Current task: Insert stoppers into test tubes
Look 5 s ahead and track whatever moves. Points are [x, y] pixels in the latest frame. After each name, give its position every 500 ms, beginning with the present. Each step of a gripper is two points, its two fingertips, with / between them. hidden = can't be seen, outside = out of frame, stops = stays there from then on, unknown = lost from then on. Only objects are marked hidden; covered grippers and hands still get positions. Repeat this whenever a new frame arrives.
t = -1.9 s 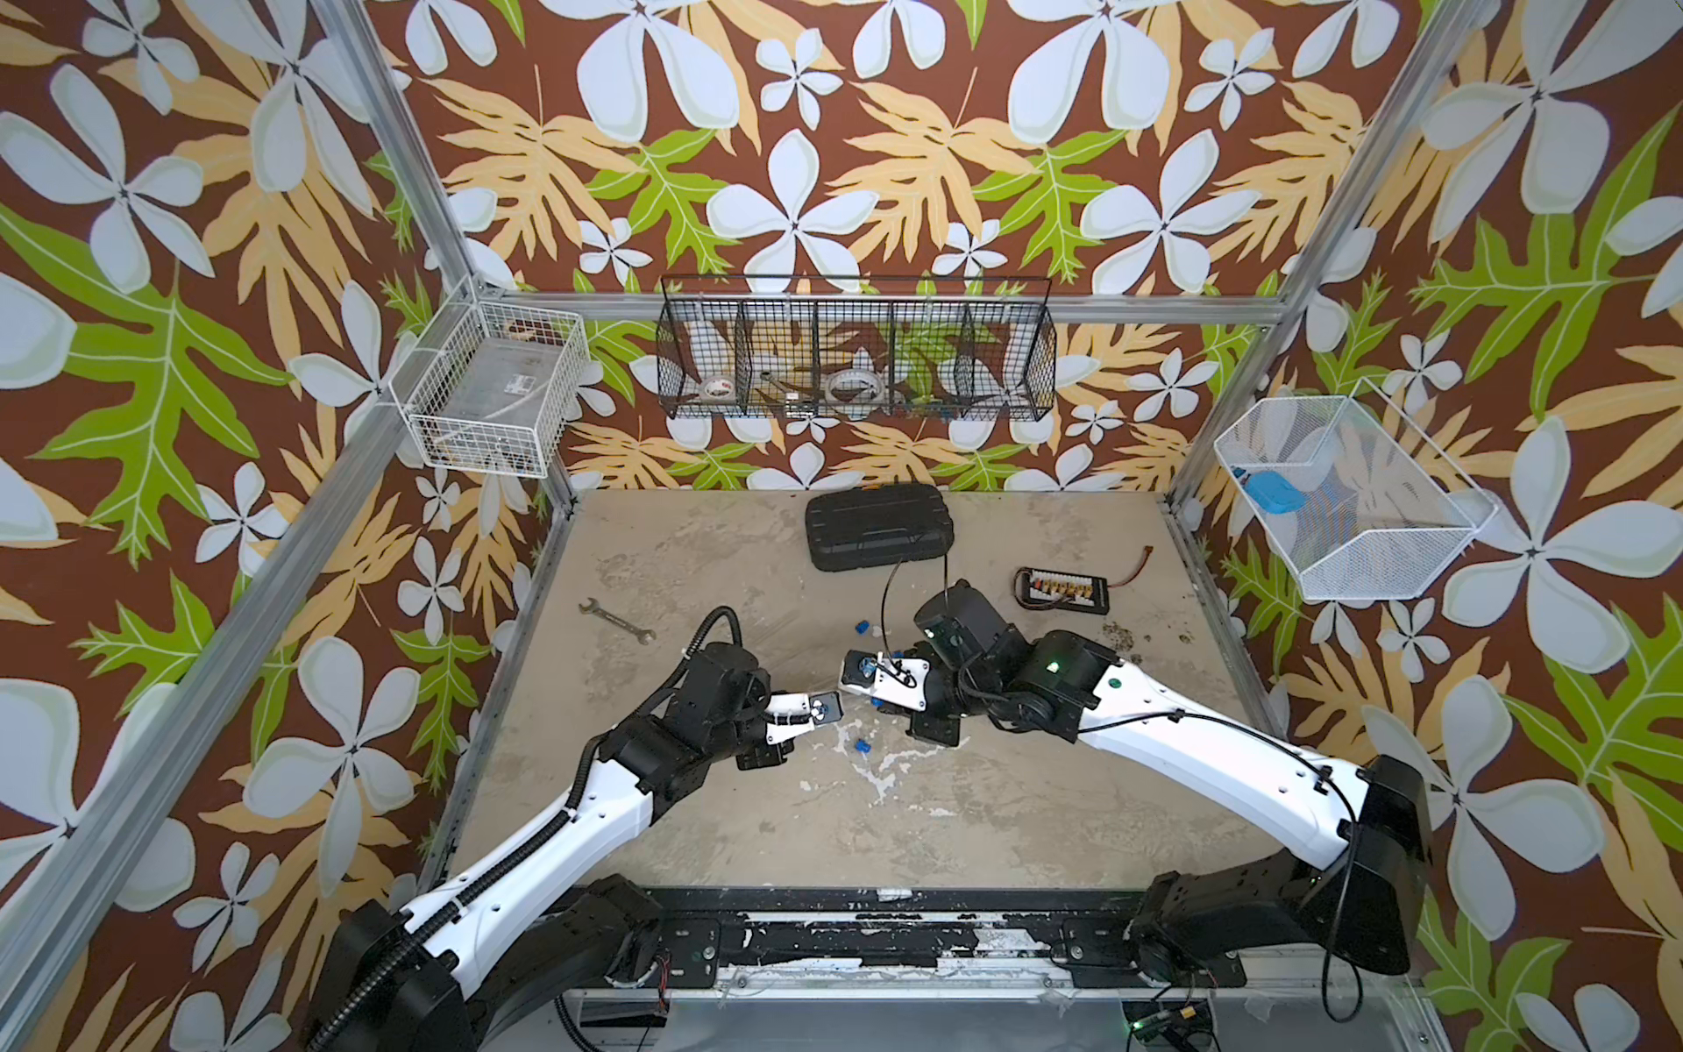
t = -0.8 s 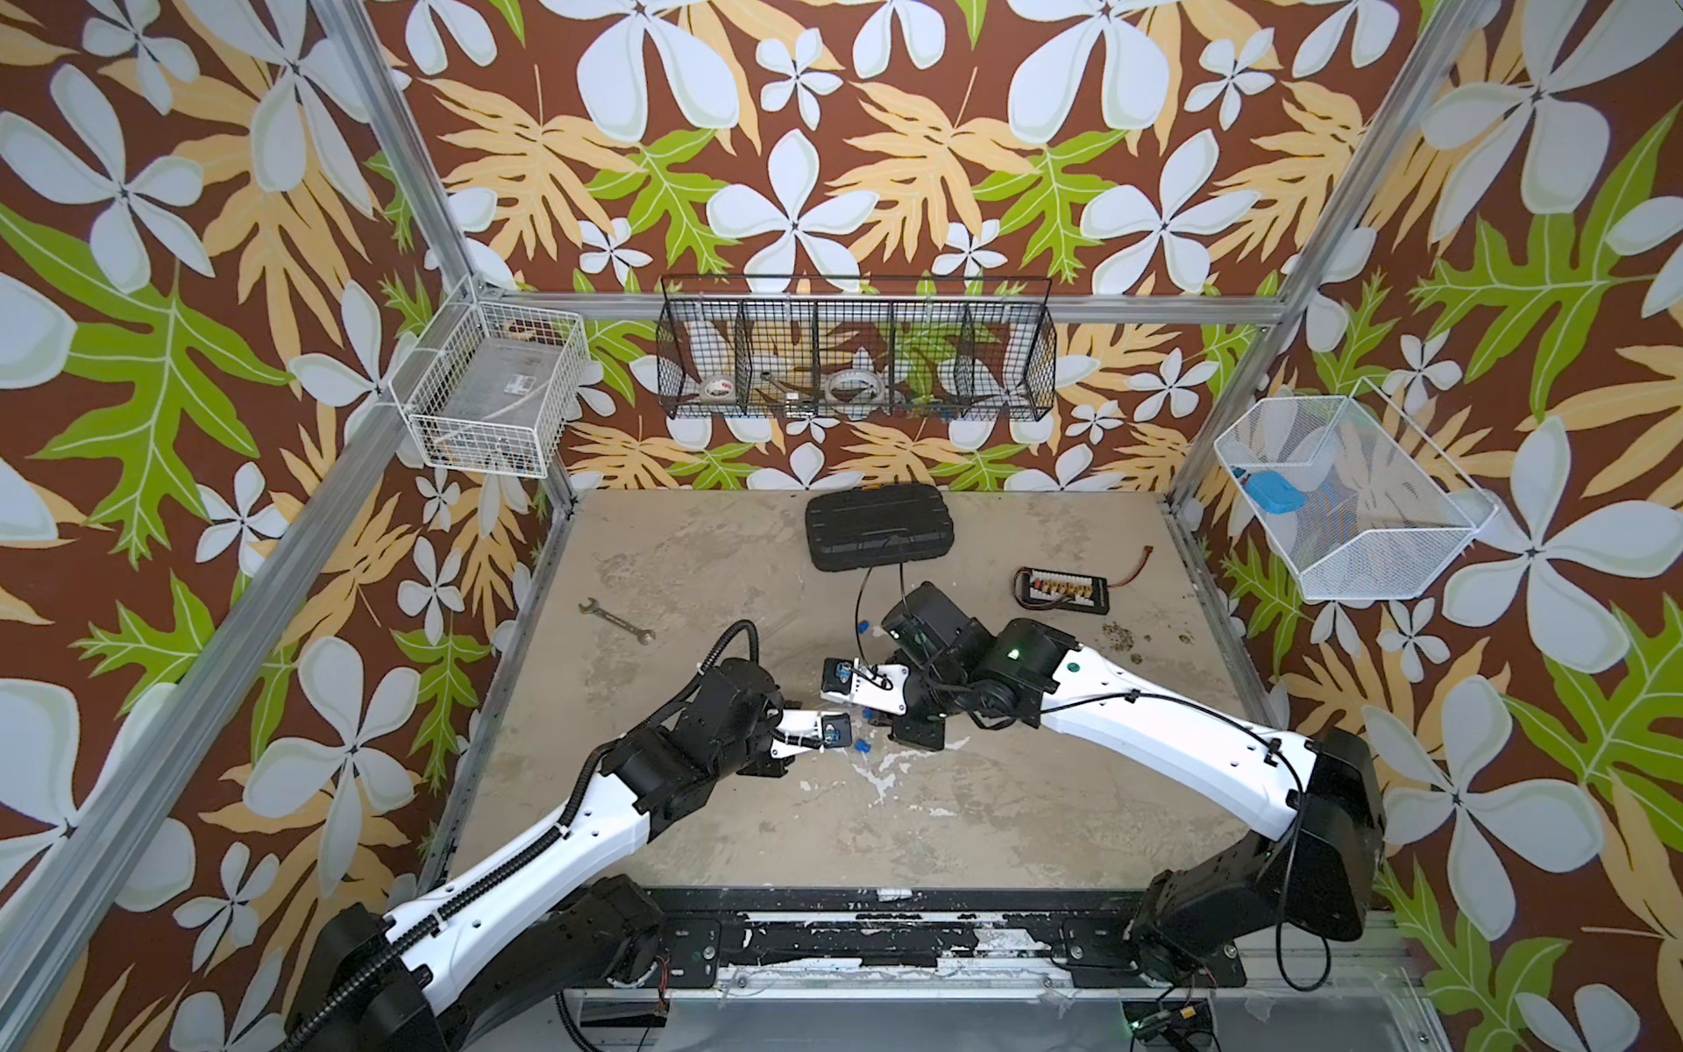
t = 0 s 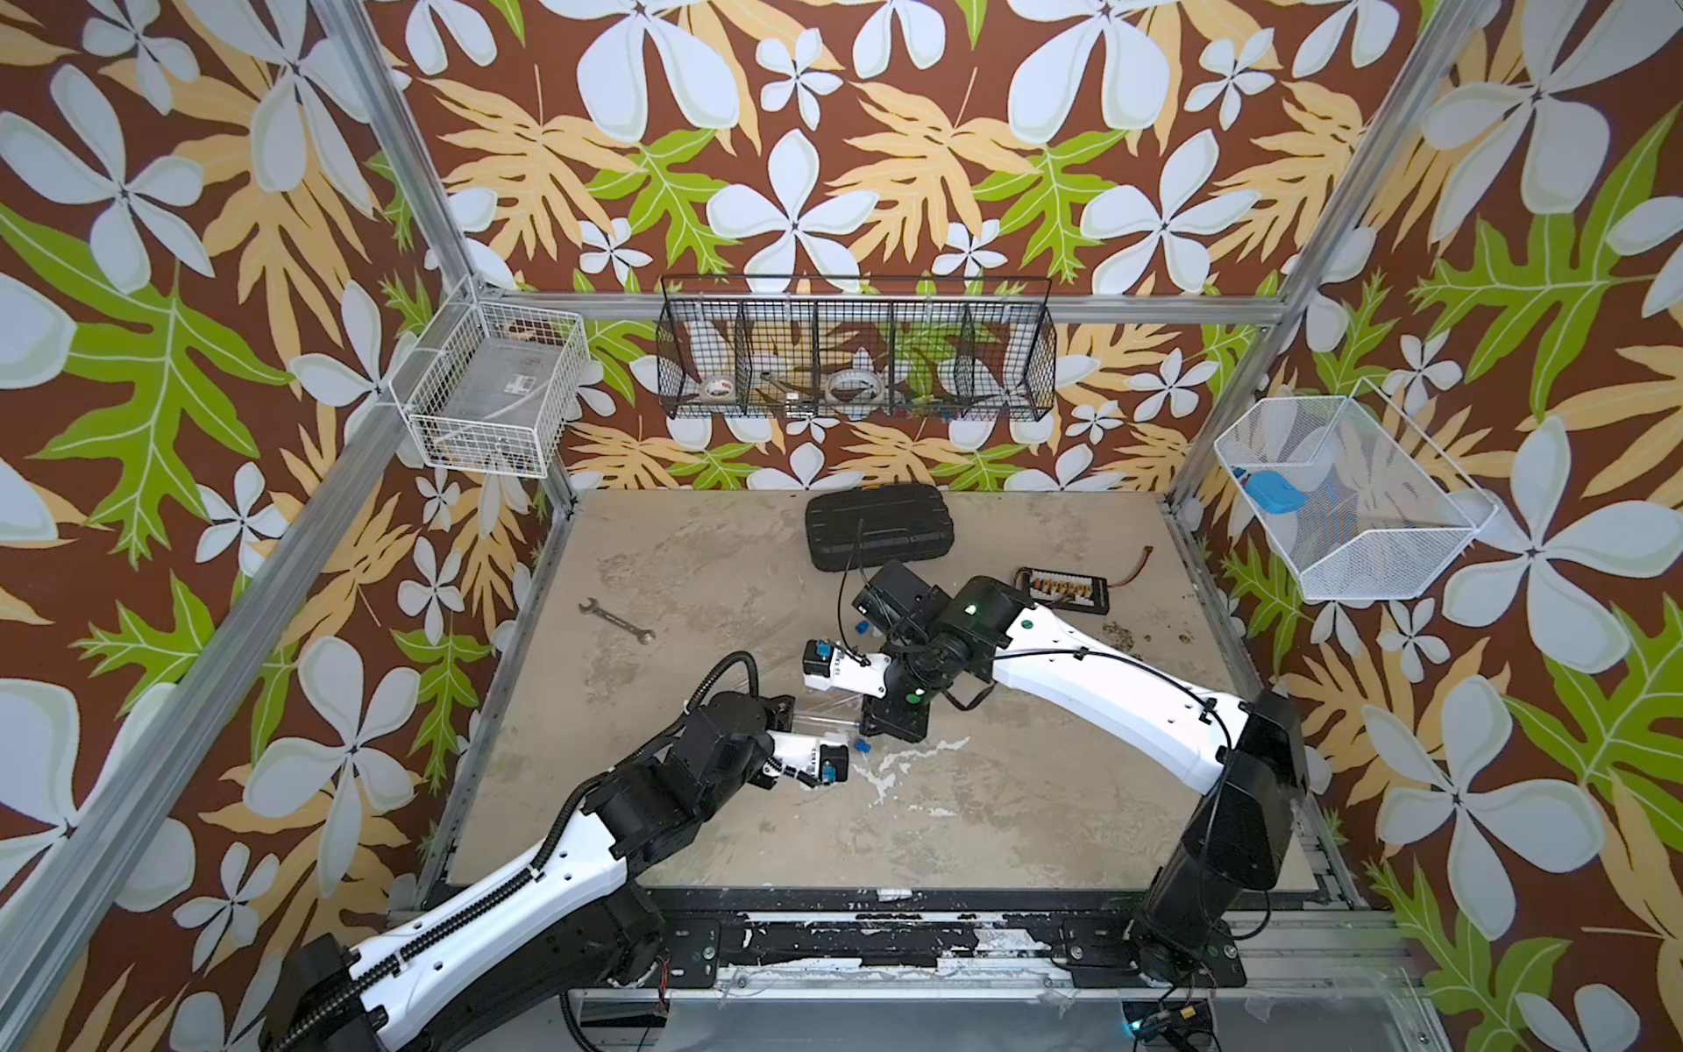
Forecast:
clear test tube: [815, 723] [815, 729] [831, 760] [845, 758] [850, 757] [852, 757] [851, 757] [849, 756] [846, 751] stops
blue stopper: [865, 731] [863, 742] [879, 773] [897, 757] [902, 755] [904, 757] [903, 757] [902, 757] hidden [886, 755] [888, 751]
robot's left gripper: [793, 703]/[793, 712] [796, 709]/[795, 717] [810, 740]/[809, 748] [830, 744]/[831, 754] [842, 752]/[844, 762] [844, 754]/[845, 764] [844, 754]/[846, 764] [840, 755]/[842, 765] [829, 748]/[831, 758] [819, 744]/[821, 754] [816, 739]/[817, 749]
robot's right gripper: [860, 729]/[862, 723] [862, 740]/[862, 734] [868, 712]/[874, 683] [925, 771]/[927, 734] [920, 781]/[916, 745] [912, 774]/[908, 747] [911, 766]/[909, 750] [905, 761]/[904, 753] [892, 758]/[891, 751] [881, 756]/[881, 749] [875, 755]/[875, 748]

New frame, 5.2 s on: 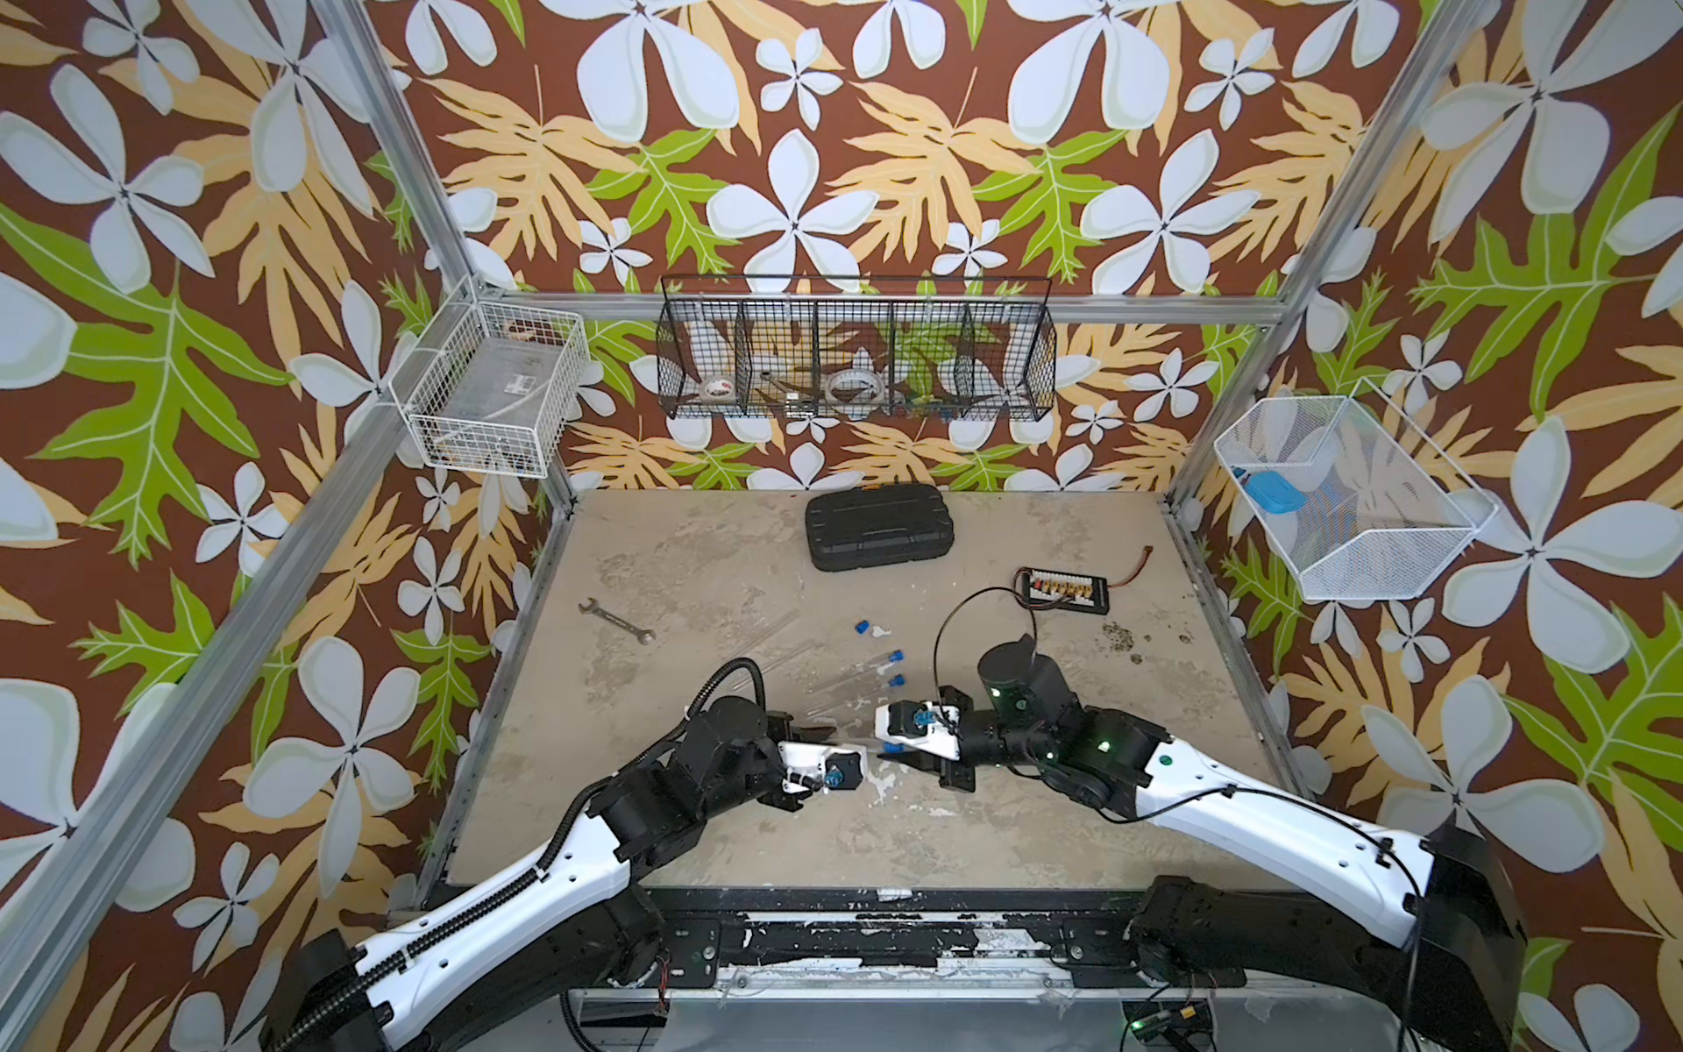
clear test tube: [841, 739] [848, 727] [870, 707] stops
blue stopper: [889, 750] [895, 723] [917, 694] stops
robot's left gripper: [830, 730]/[831, 740] [827, 731]/[828, 741] [862, 714]/[864, 721] [859, 715]/[862, 722] [860, 716]/[863, 724] [860, 714]/[865, 724] [860, 692]/[868, 710] [799, 640]/[812, 658] [778, 645]/[790, 661] [769, 667]/[777, 677] [767, 668]/[772, 674]
robot's right gripper: [881, 753]/[882, 729] [940, 754]/[951, 709] [955, 701]/[984, 675] [966, 697]/[995, 672] [969, 698]/[1000, 673] [971, 699]/[1002, 674] [971, 700]/[1002, 674] [962, 700]/[992, 675] [948, 696]/[976, 671] stops

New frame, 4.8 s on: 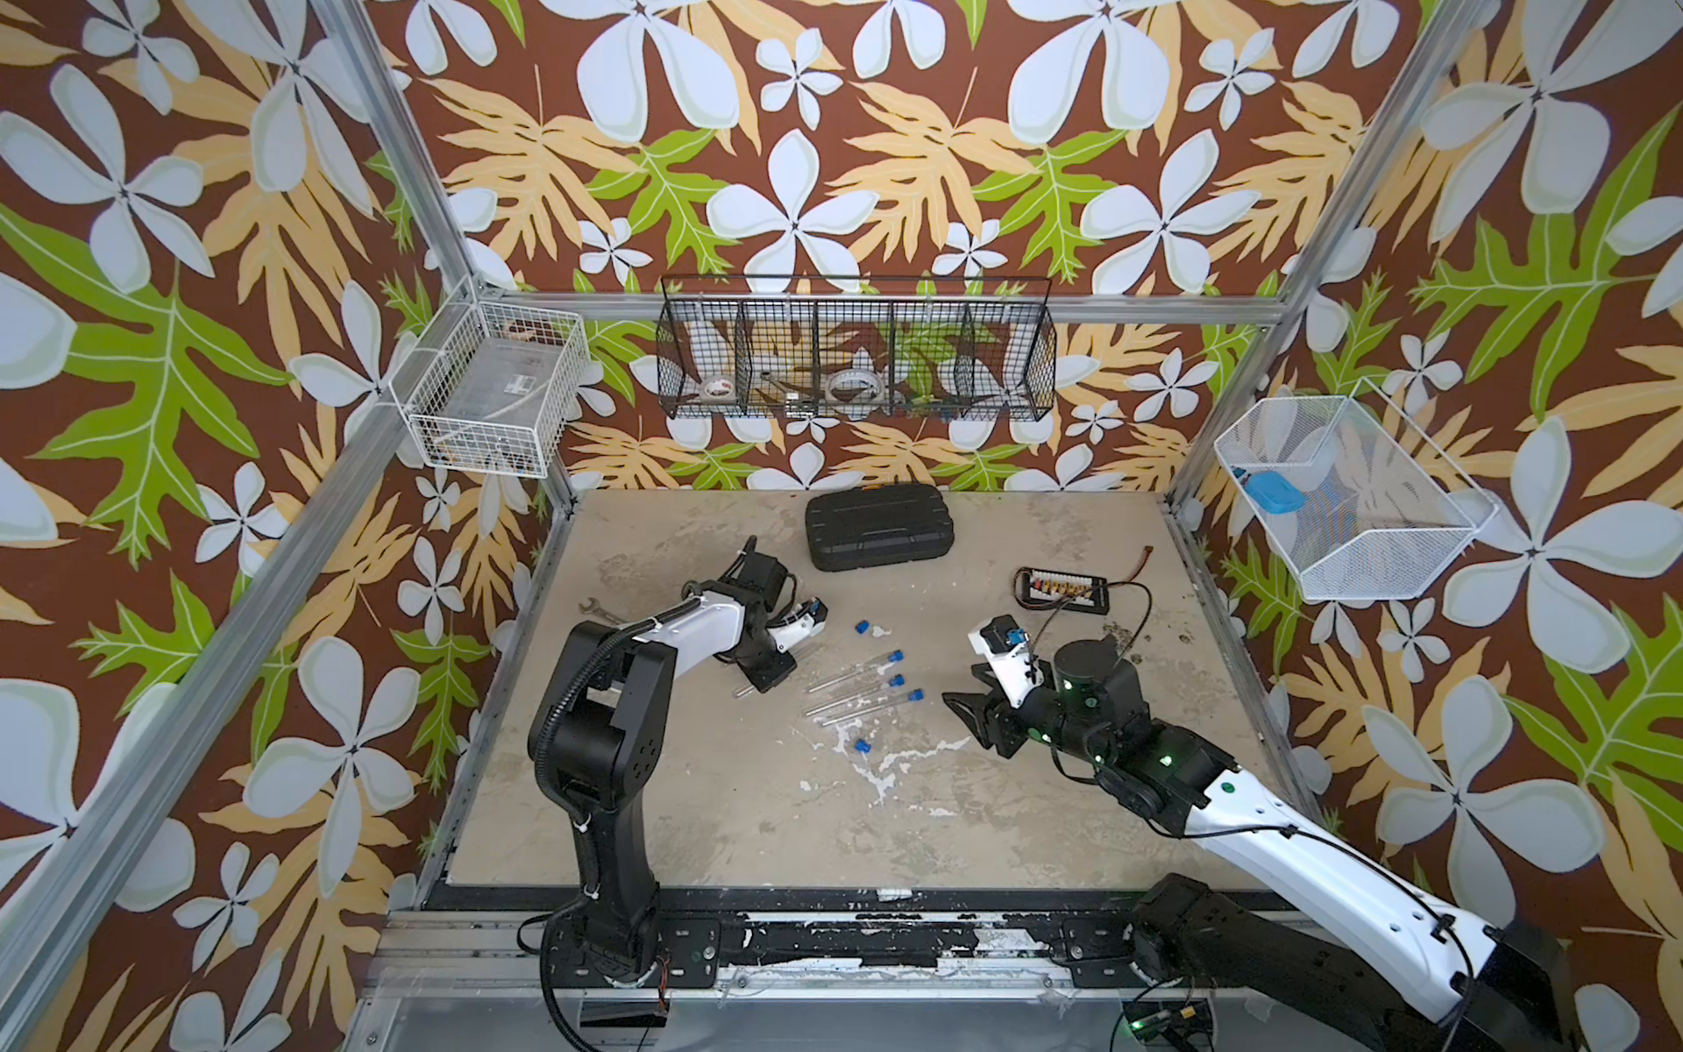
clear test tube: [773, 679] [789, 682] [823, 712] [833, 719] [834, 718] [834, 718] [834, 718] [832, 722] [831, 723] [803, 706] [756, 676]
robot's left gripper: [771, 671]/[776, 678] [768, 649]/[773, 656] [829, 700]/[831, 710] [841, 701]/[844, 711] [842, 700]/[844, 710] [842, 700]/[844, 710] [841, 698]/[844, 714] [836, 707]/[840, 723] [837, 711]/[839, 721] [812, 694]/[816, 703] [750, 647]/[758, 651]
robot's right gripper: [945, 696]/[972, 671] [946, 680]/[973, 663] [912, 663]/[938, 656] [881, 691]/[901, 689] [868, 703]/[880, 701] [868, 701]/[875, 700] [869, 703]/[873, 703] [868, 708]/[872, 708] [866, 709]/[873, 709] [911, 672]/[929, 663] [870, 749]/[882, 727]

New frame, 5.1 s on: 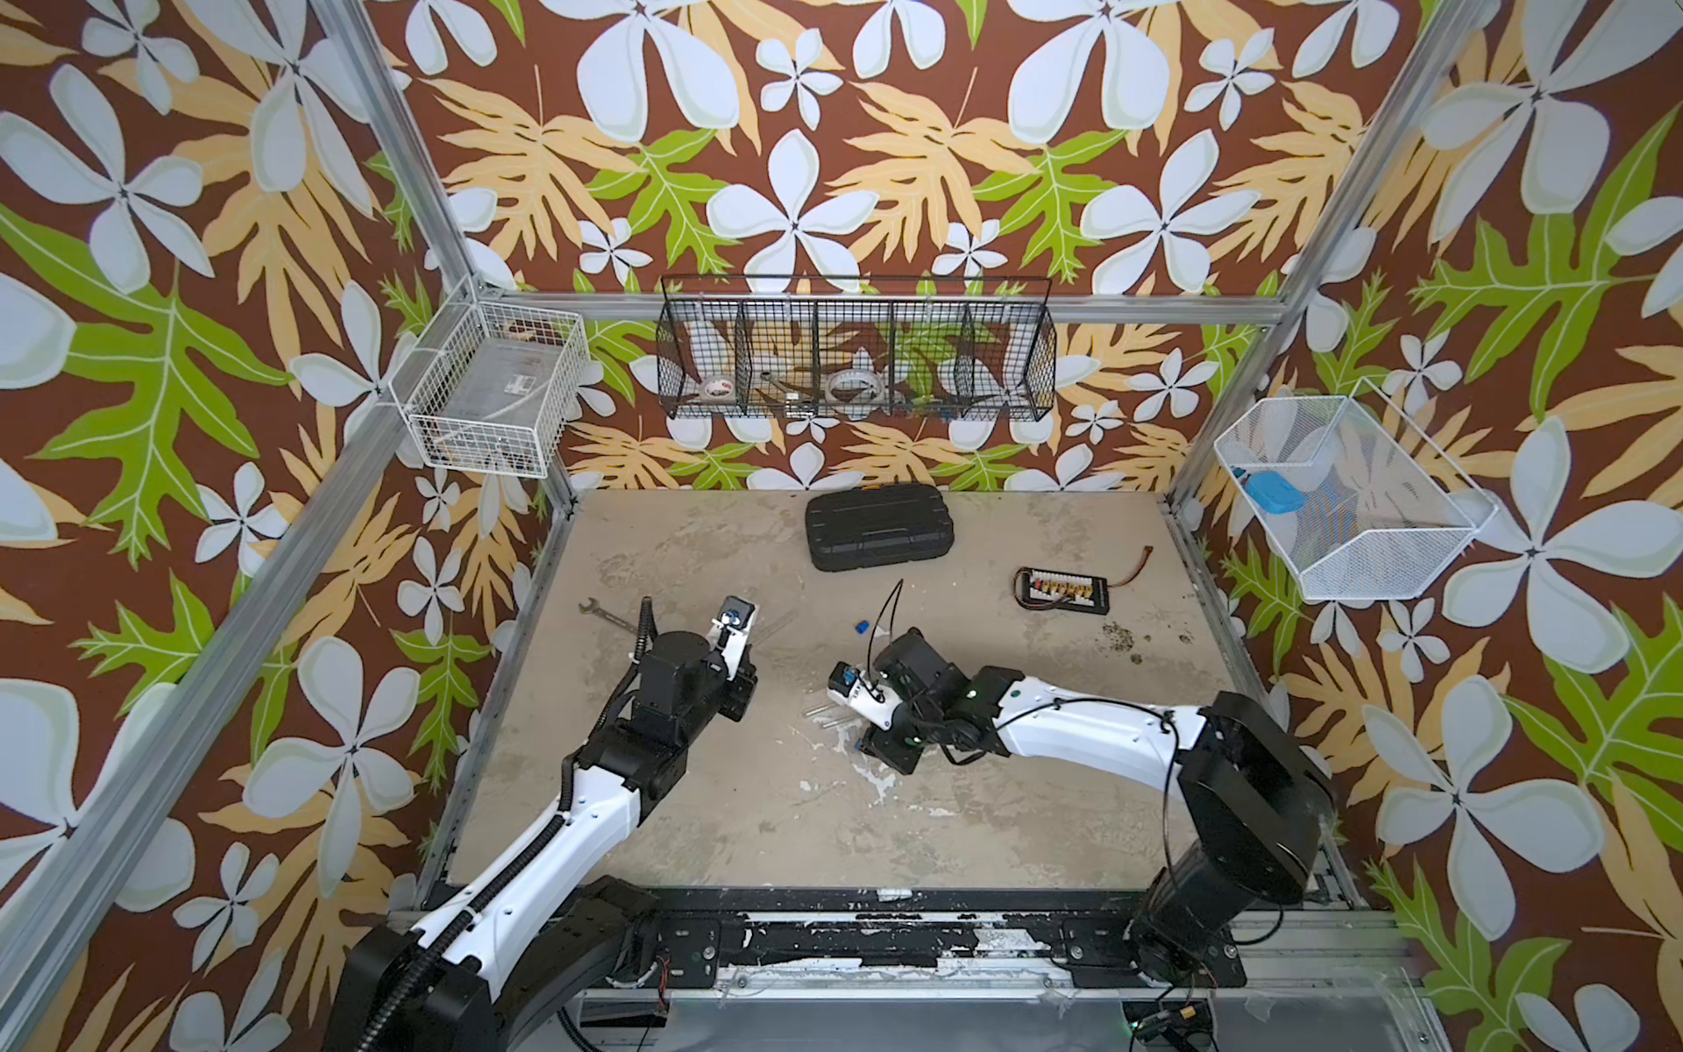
blue stopper: [863, 744] hidden hidden hidden hidden hidden hidden [905, 739] [907, 741] [907, 742] hidden
robot's right gripper: [863, 748]/[875, 725] [847, 753]/[857, 733] [856, 755]/[864, 738] [859, 750]/[863, 741] [911, 687]/[916, 684] [939, 705]/[943, 710] [922, 741]/[926, 747] [913, 725]/[926, 747] [934, 635]/[956, 646] [932, 742]/[934, 715] [926, 758]/[918, 732]

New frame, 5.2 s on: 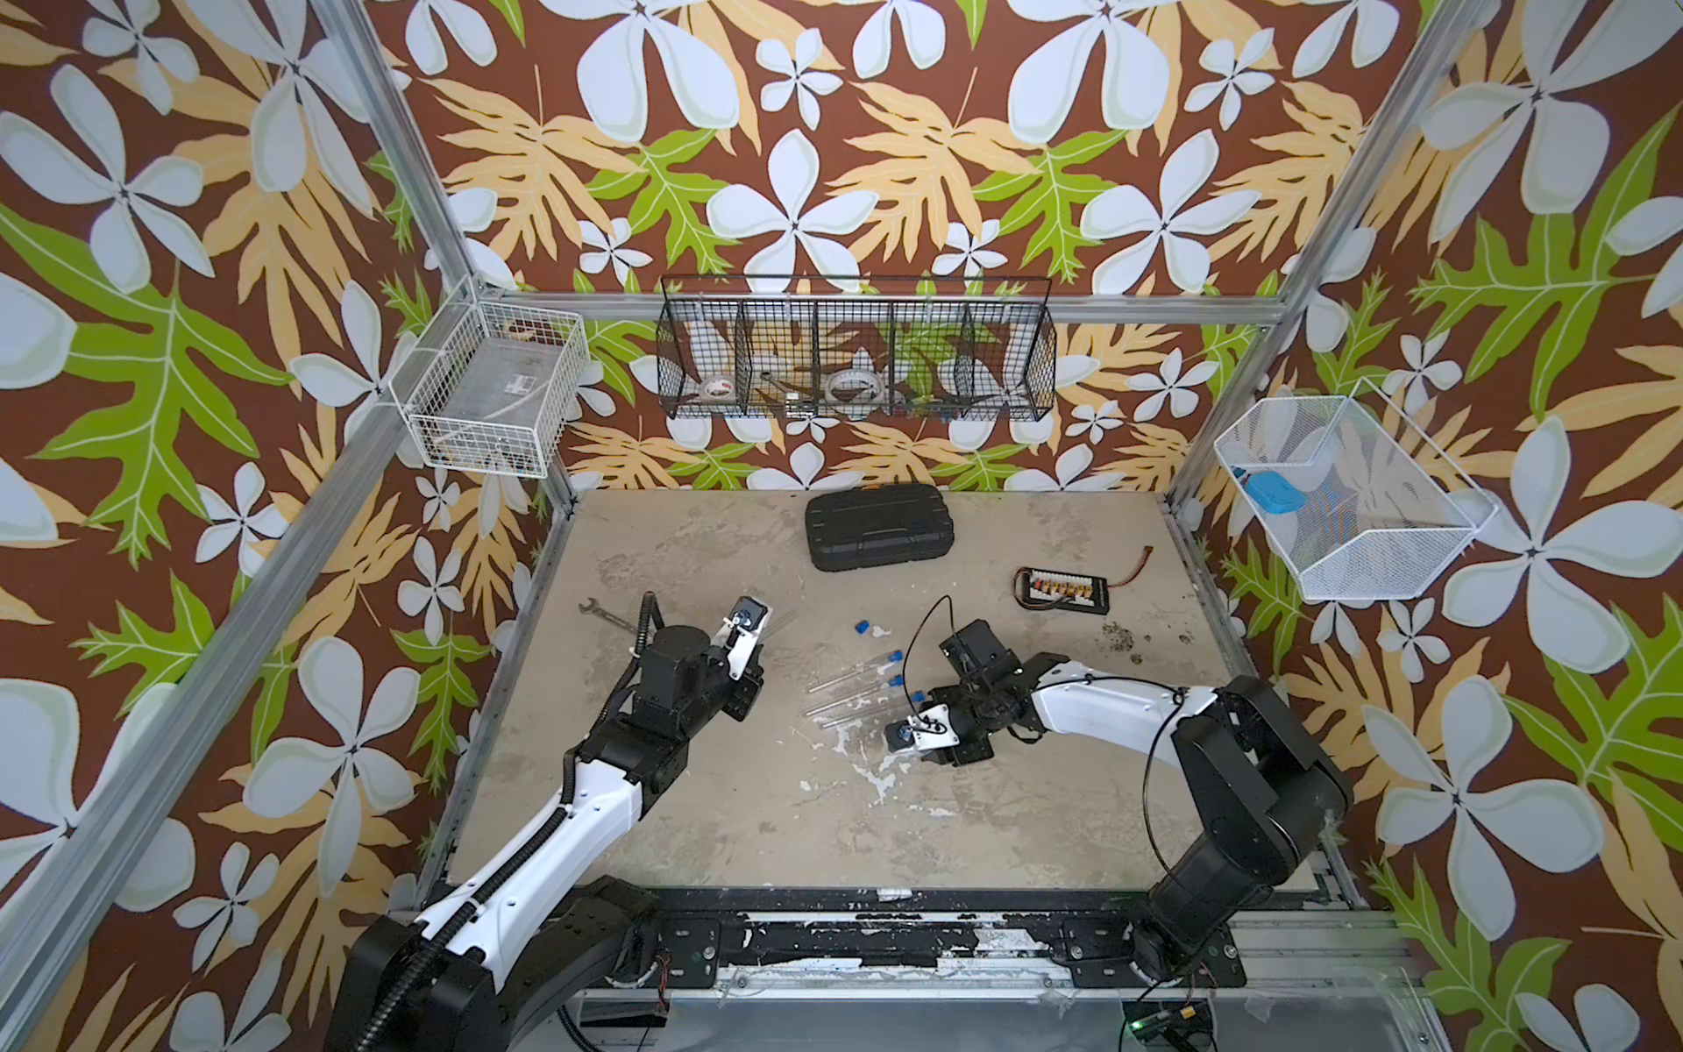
clear test tube: [757, 671] [757, 673] [757, 673] [757, 673] [757, 673] [757, 673] [758, 674] [760, 676] [785, 693] [833, 729] [841, 738]
blue stopper: hidden [907, 742] [909, 744] [910, 744] [910, 743] [910, 742] [910, 741] [910, 739] [915, 712] stops
robot's left gripper: [748, 641]/[756, 646] [748, 643]/[756, 648] [749, 644]/[757, 649] [751, 645]/[758, 650] [751, 646]/[759, 651] [751, 646]/[759, 651] [751, 647]/[759, 652] [751, 647]/[759, 652] [786, 658]/[792, 665] [833, 703]/[835, 713] [834, 708]/[836, 717]
robot's right gripper: [926, 759]/[917, 733] [916, 753]/[908, 730] [913, 753]/[908, 738] [912, 752]/[907, 737] [913, 752]/[908, 737] [916, 751]/[912, 735] [914, 751]/[910, 738] [912, 747]/[910, 740] [915, 718]/[914, 711] stops

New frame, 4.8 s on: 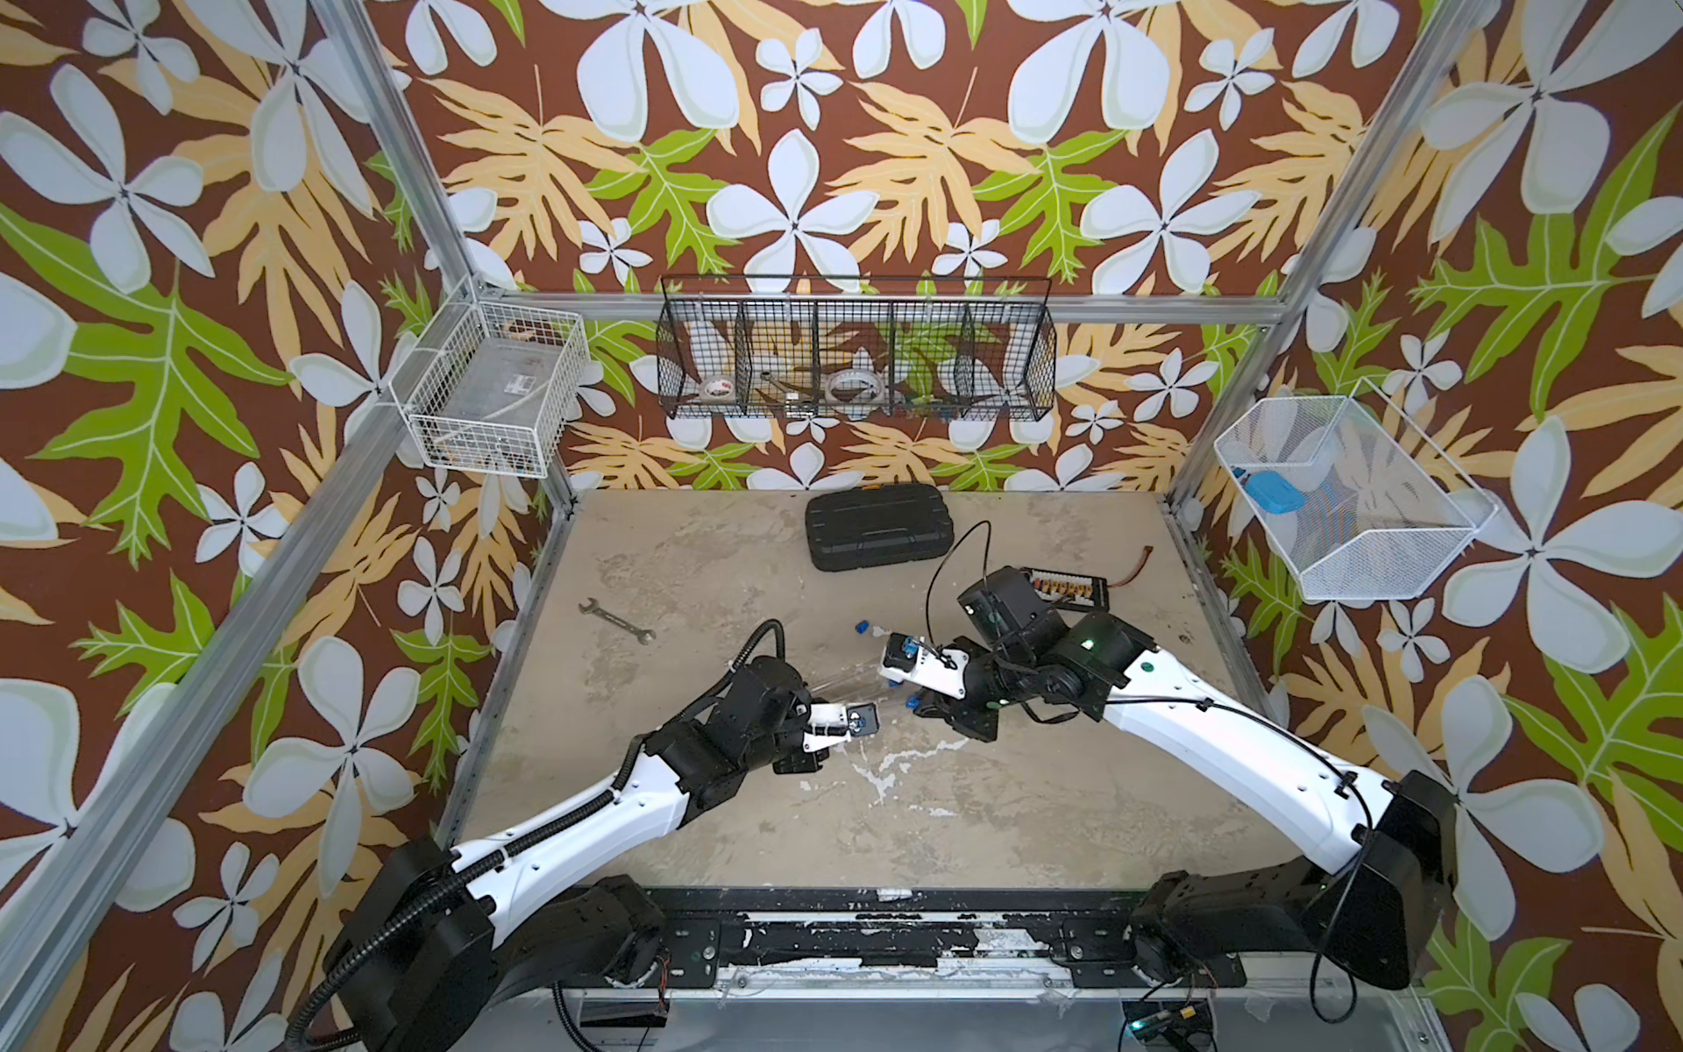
clear test tube: [841, 739] [841, 736] [843, 729] [844, 723] [842, 728] [848, 739] [852, 759] [879, 748] [886, 740] stops
blue stopper: [913, 702] [905, 707] [900, 713] [894, 721] [890, 732] [895, 748] [902, 759] [927, 733] [931, 726] stops
robot's left gripper: [833, 707]/[835, 717] [834, 707]/[836, 716] [833, 710]/[834, 719] [827, 704]/[827, 714] [825, 709]/[826, 719] [828, 711]/[828, 720] [840, 734]/[839, 744] [866, 750]/[868, 759] stops
robot's right gripper: [919, 710]/[919, 704] [910, 716]/[911, 710] [906, 722]/[907, 716] [897, 726]/[898, 720] [885, 735]/[886, 730] [886, 741]/[886, 733] [927, 687]/[939, 658] [993, 646]/[1018, 636] [990, 655]/[1010, 649] stops

